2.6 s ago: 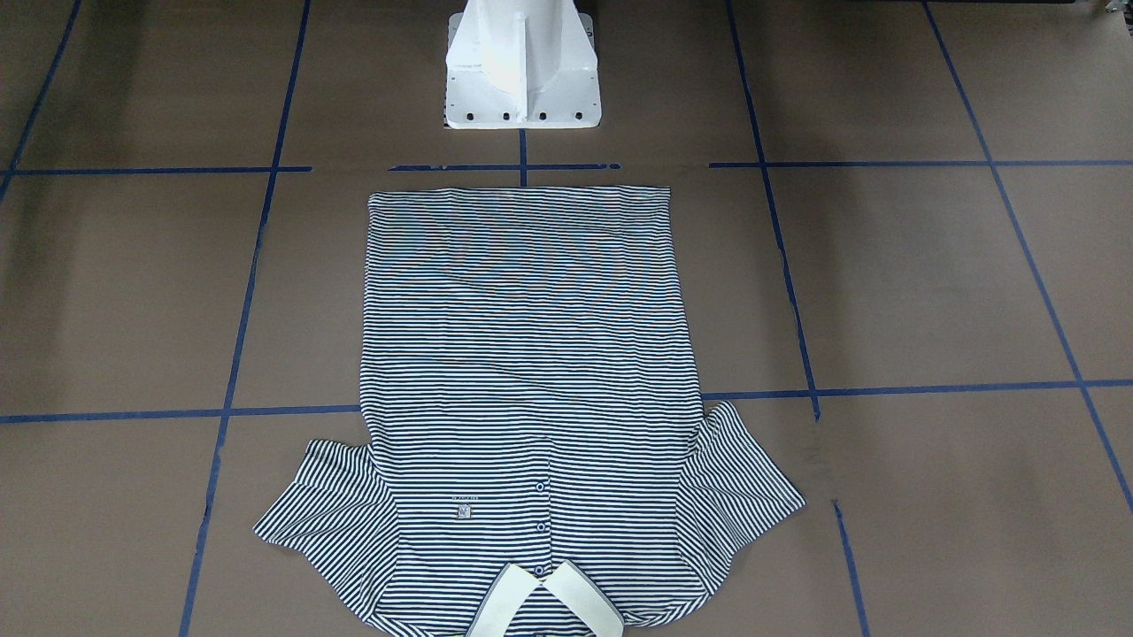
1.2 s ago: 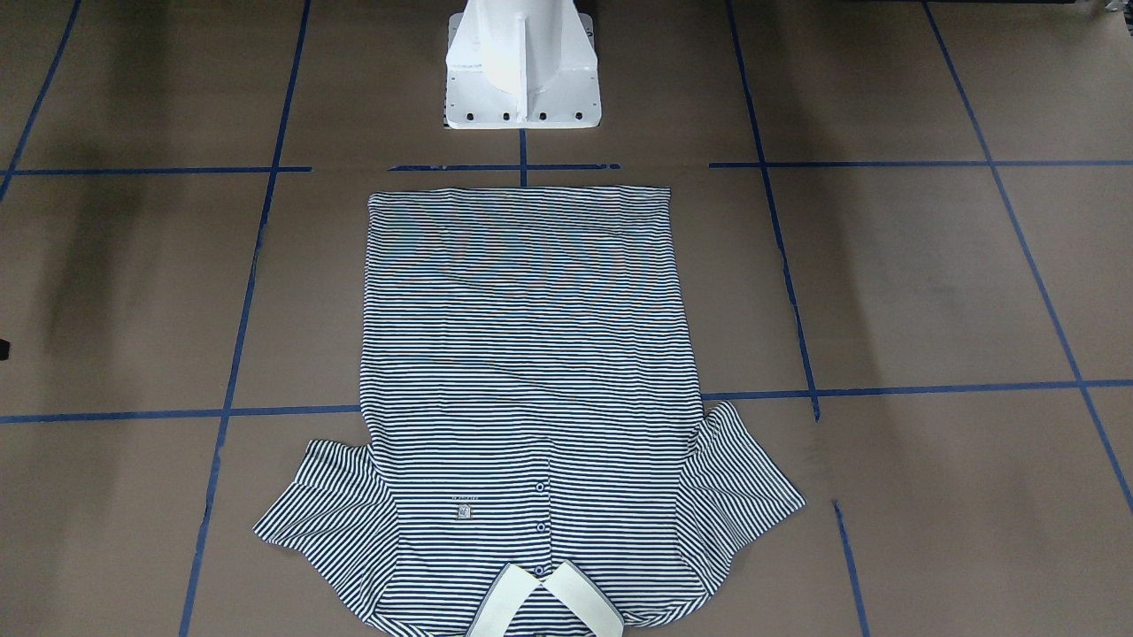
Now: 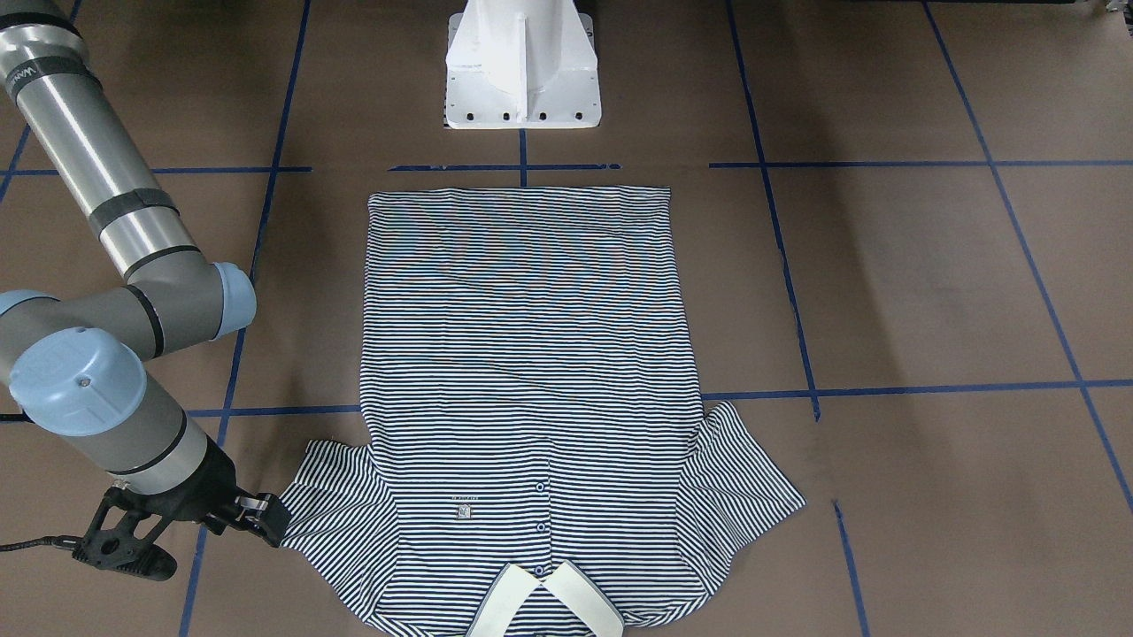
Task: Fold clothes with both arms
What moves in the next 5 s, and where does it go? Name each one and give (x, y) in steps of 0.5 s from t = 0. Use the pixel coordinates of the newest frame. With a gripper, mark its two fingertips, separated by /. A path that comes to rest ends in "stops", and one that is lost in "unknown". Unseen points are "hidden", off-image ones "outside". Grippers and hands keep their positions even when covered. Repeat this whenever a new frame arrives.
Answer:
robot's left gripper: outside outside outside outside outside outside outside (1122, 363)/(1056, 336) (940, 429)/(877, 417) (840, 481)/(782, 480) (815, 501)/(777, 501)
robot's right gripper: (280, 540)/(226, 529) (289, 539)/(243, 529) (282, 537)/(253, 530) (275, 534)/(274, 534) (359, 506)/(359, 506) (448, 507)/(448, 507) (464, 520)/(464, 520) (489, 517)/(460, 515) (465, 456)/(397, 460) (378, 367)/(315, 378) (369, 360)/(307, 371)

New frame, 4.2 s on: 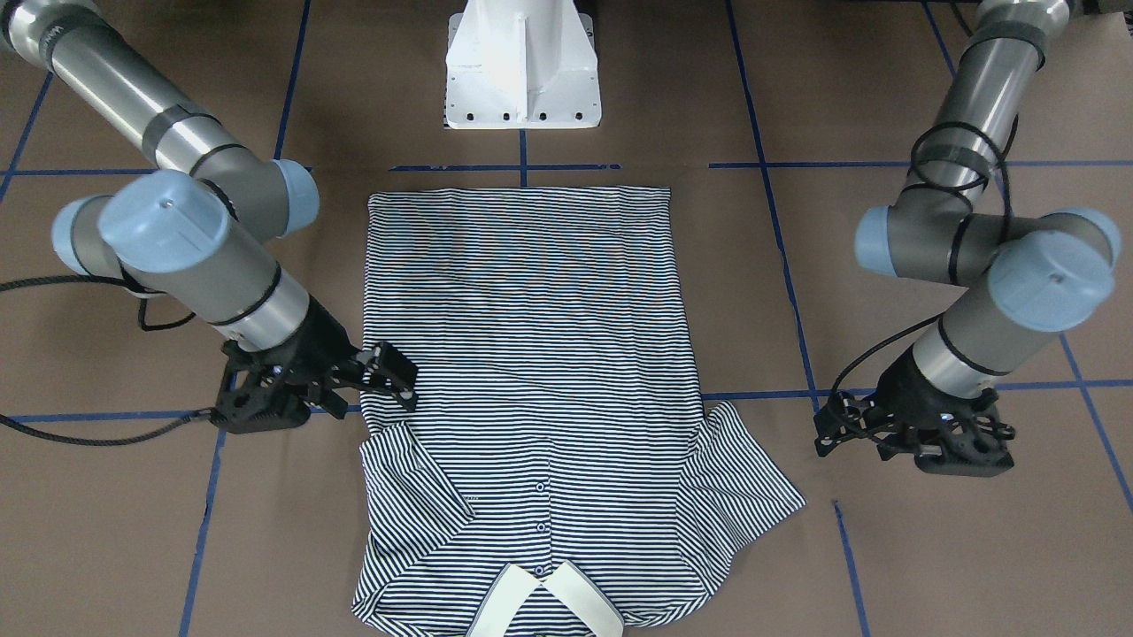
robot's left gripper: (882, 455)/(820, 450) (821, 491)/(776, 491) (815, 505)/(779, 505) (812, 508)/(785, 508) (789, 510)/(788, 510) (720, 489)/(719, 489) (631, 487)/(631, 487) (633, 499)/(623, 499) (624, 402)/(578, 395) (628, 361)/(582, 352) (629, 359)/(581, 349)
robot's right gripper: (415, 407)/(350, 415) (370, 361)/(308, 372) (370, 360)/(308, 371) (371, 360)/(309, 371) (371, 360)/(309, 371) (373, 359)/(311, 370) (373, 359)/(312, 370) (379, 356)/(318, 365) (439, 281)/(384, 279) (411, 207)/(366, 191) (394, 213)/(356, 194)

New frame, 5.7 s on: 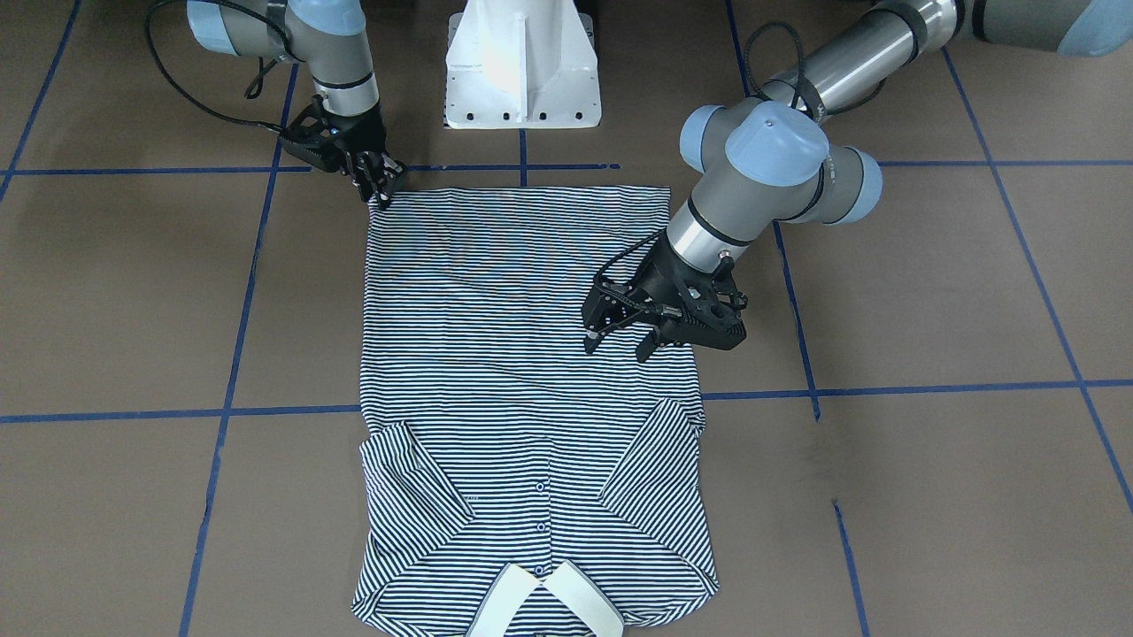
striped polo shirt: (531, 416) (531, 415) (531, 414) (531, 414) (531, 414) (531, 414) (531, 414) (530, 406) (528, 384) stops
robot's left gripper: (635, 360)/(587, 351) (636, 351)/(588, 342) (660, 253)/(618, 252) (687, 202)/(650, 206) (684, 192)/(652, 196) (676, 190)/(651, 193) (672, 192)/(655, 195) (658, 187)/(654, 187) (649, 175)/(648, 176) (635, 92)/(634, 92) (633, 124)/(632, 124)
robot's right gripper: (388, 209)/(367, 199) (382, 197)/(381, 197) (385, 189)/(384, 189) (383, 190)/(382, 189) (383, 190)/(382, 190) (382, 190)/(381, 190) (382, 189)/(381, 189) (382, 189)/(381, 188) (382, 187)/(381, 186) (356, 132)/(355, 132) (357, 157)/(356, 156)

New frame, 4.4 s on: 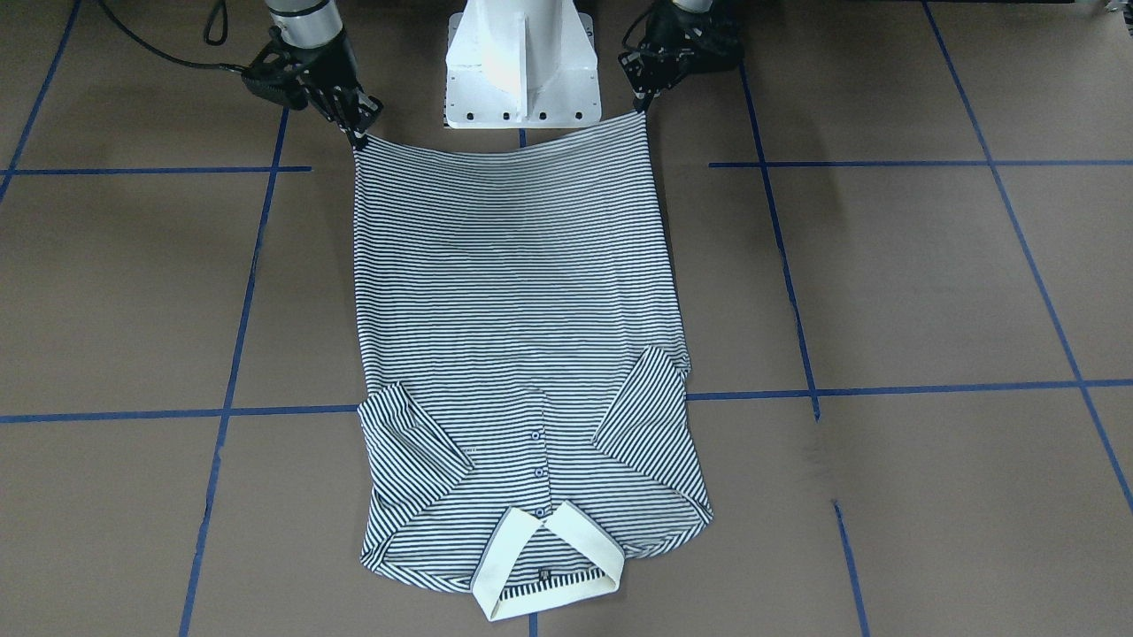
striped polo shirt: (526, 368) (528, 377) (530, 389) (536, 414) stops
robot's left gripper: (639, 116)/(638, 116) (632, 96)/(631, 96) (668, 247)/(667, 247) (729, 399)/(728, 399) (734, 443)/(733, 443) (739, 456)/(737, 457) (743, 454)/(708, 461) (729, 441)/(692, 445) stops
robot's right gripper: (364, 150)/(363, 150) (352, 135)/(351, 135) (363, 263)/(362, 263) (355, 423)/(354, 422) (369, 493)/(368, 492) (376, 508)/(368, 502) (389, 513)/(361, 495) (373, 482)/(332, 455) (360, 424)/(319, 397) (391, 337)/(354, 314) (388, 335)/(356, 315)

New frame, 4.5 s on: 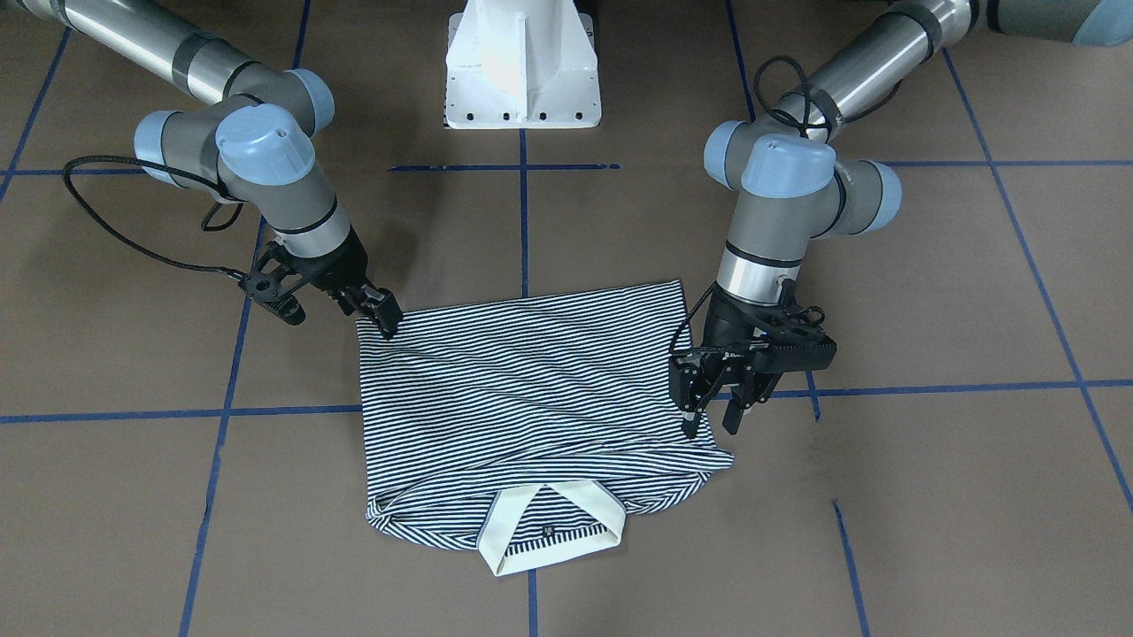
striped polo shirt: (538, 416) (534, 413) (530, 409) (517, 386) (478, 313) (446, 253) stops
robot's left gripper: (726, 434)/(688, 437) (730, 433)/(692, 437) (731, 432)/(693, 436) (730, 432)/(692, 436) (704, 415)/(666, 416) (638, 309)/(604, 306) (636, 228)/(603, 225) (618, 198)/(584, 204) (616, 219)/(584, 227) (622, 234)/(593, 242) (631, 238)/(602, 247)
robot's right gripper: (392, 336)/(354, 314) (388, 335)/(356, 316) (364, 330)/(363, 329) (351, 264)/(351, 264) (359, 137)/(359, 137) (381, 81)/(364, 75) (397, 102)/(353, 87) (374, 199)/(334, 181) (368, 213)/(328, 194) stops

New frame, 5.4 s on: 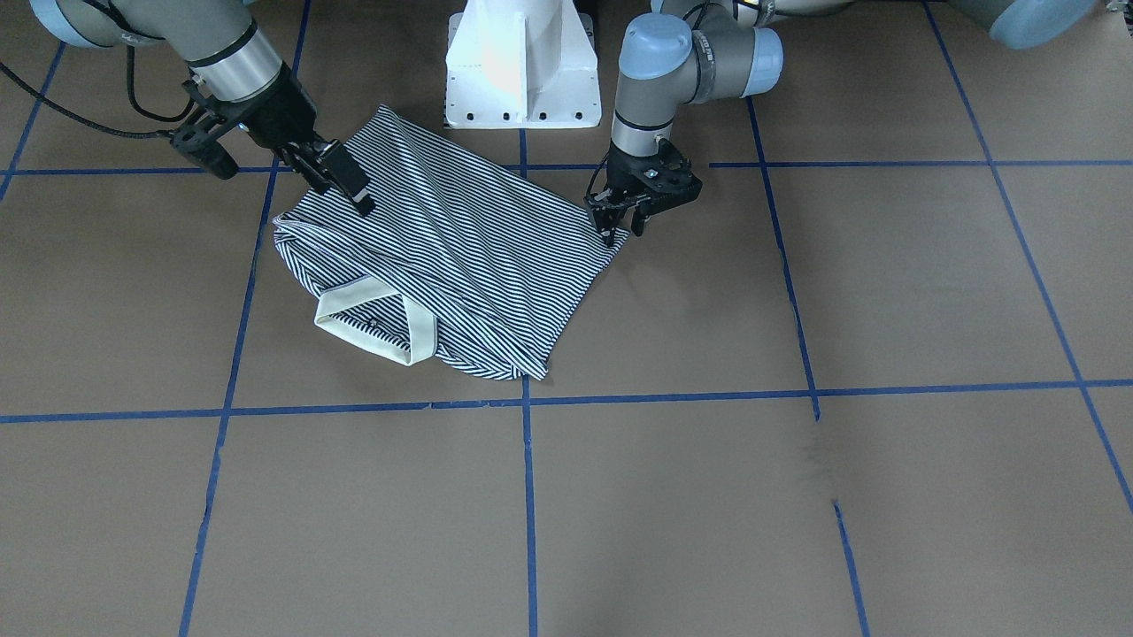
striped polo shirt: (446, 253) (446, 253) (488, 292) (541, 342) (574, 373) stops
robot's left gripper: (634, 236)/(606, 246) (618, 238)/(617, 239) (647, 266)/(645, 267) (681, 429)/(680, 430) (722, 518)/(698, 526) (747, 415)/(706, 419) (756, 371)/(716, 371) stops
robot's right gripper: (369, 212)/(329, 193) (370, 213)/(329, 194) (369, 215)/(328, 196) (369, 215)/(328, 196) (401, 221)/(359, 204) (482, 227)/(429, 218) (528, 217)/(469, 223) (534, 236)/(478, 248) (513, 241)/(457, 252) (448, 228)/(391, 239) (456, 216)/(399, 227)

